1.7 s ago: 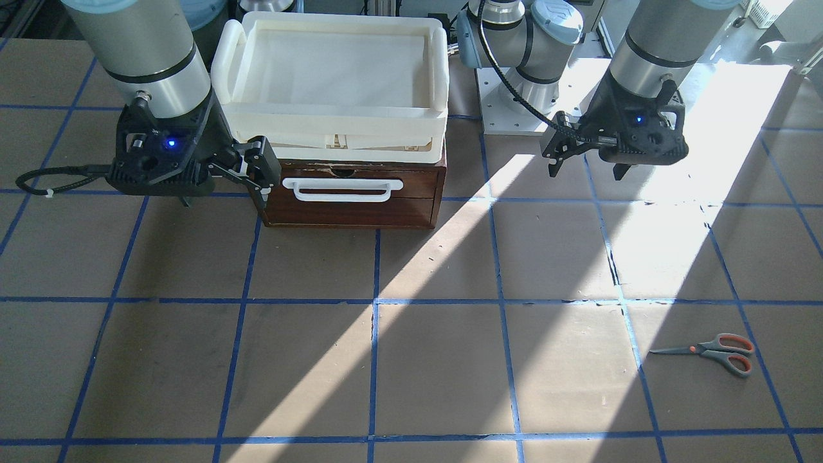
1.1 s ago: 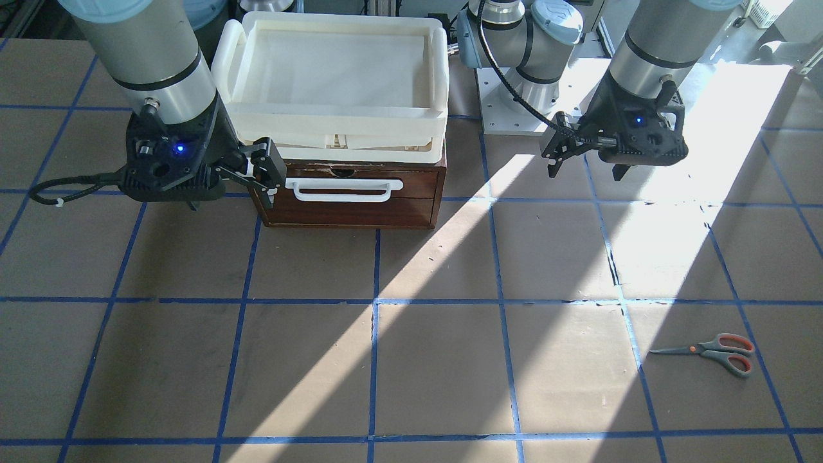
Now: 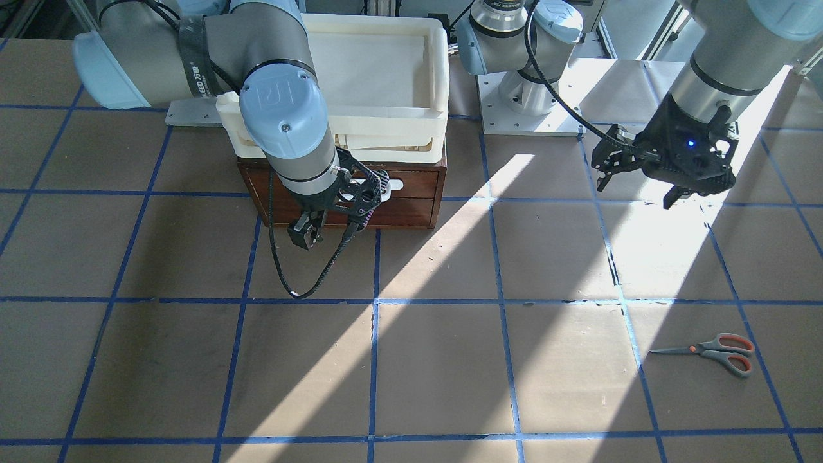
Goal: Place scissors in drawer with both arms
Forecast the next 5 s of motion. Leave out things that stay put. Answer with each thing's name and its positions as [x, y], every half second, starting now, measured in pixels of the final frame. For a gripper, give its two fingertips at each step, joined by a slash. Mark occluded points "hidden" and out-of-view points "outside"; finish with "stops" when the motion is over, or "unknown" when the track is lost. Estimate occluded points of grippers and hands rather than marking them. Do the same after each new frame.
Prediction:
wooden drawer with white handle: [347, 172] [347, 172] [347, 172] [347, 172] [347, 172] [346, 176] [345, 181] [344, 185] [343, 190] [343, 194] [342, 208]
robot's left gripper: [680, 217]/[620, 197] [726, 254]/[671, 223] [751, 292]/[706, 253] [746, 330]/[713, 286] [738, 361]/[712, 317] [727, 369]/[706, 330] [716, 369]/[698, 330] [712, 369]/[695, 331] [709, 369]/[692, 333] [704, 362]/[696, 345] [706, 364]/[698, 346]
robot's right gripper: [345, 188]/[325, 234] [344, 191]/[337, 240] [342, 193]/[338, 241] [340, 192]/[336, 240] [346, 208]/[343, 255] [349, 220]/[345, 267] [346, 225]/[343, 273] [346, 232]/[342, 281] [345, 237]/[342, 286] [348, 253]/[345, 302] [343, 268]/[339, 318]

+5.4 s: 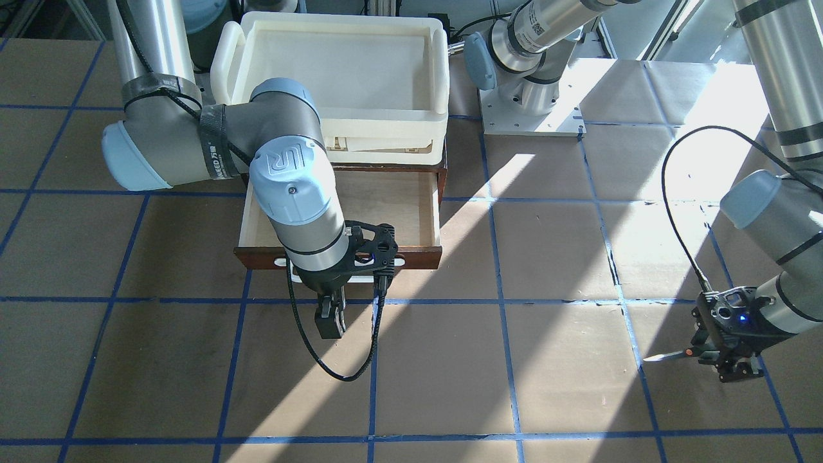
orange and grey scissors: [703, 354] [694, 339] [694, 321] [693, 312] [656, 308] [573, 293] [500, 263] [427, 233] [386, 216] [376, 209] [373, 219]
robot's left gripper: [697, 364]/[689, 346] [689, 348]/[681, 328] [693, 330]/[684, 310] [689, 324]/[681, 304] [649, 317]/[641, 297] [560, 302]/[554, 281] [465, 268]/[461, 248] [396, 236]/[395, 217] [376, 221]/[375, 203] [368, 218]/[367, 200] [367, 220]/[366, 200]
robot's right gripper: [342, 275]/[338, 326] [342, 282]/[338, 333] [338, 284]/[331, 337] [300, 263]/[277, 318] [254, 218]/[199, 264] [247, 153]/[175, 172] [238, 90]/[166, 101] [238, 105]/[166, 117] [236, 120]/[163, 132] stops

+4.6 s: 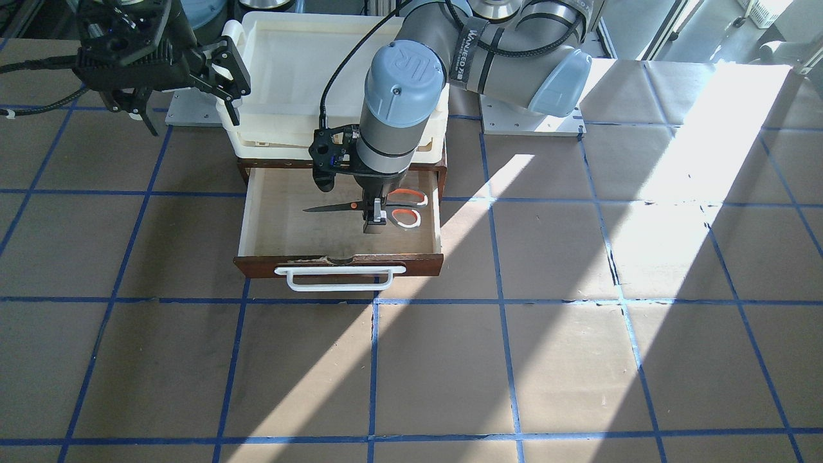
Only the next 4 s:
orange and grey scissors: [374, 208] [373, 221] [372, 229] stops
robot's left gripper: [367, 218]/[367, 200] [367, 221]/[365, 199] [373, 222]/[364, 185] [418, 221]/[387, 186] [513, 225]/[453, 202] [598, 215]/[535, 207] [611, 201]/[550, 199] [610, 181]/[550, 184] [609, 177]/[550, 179]

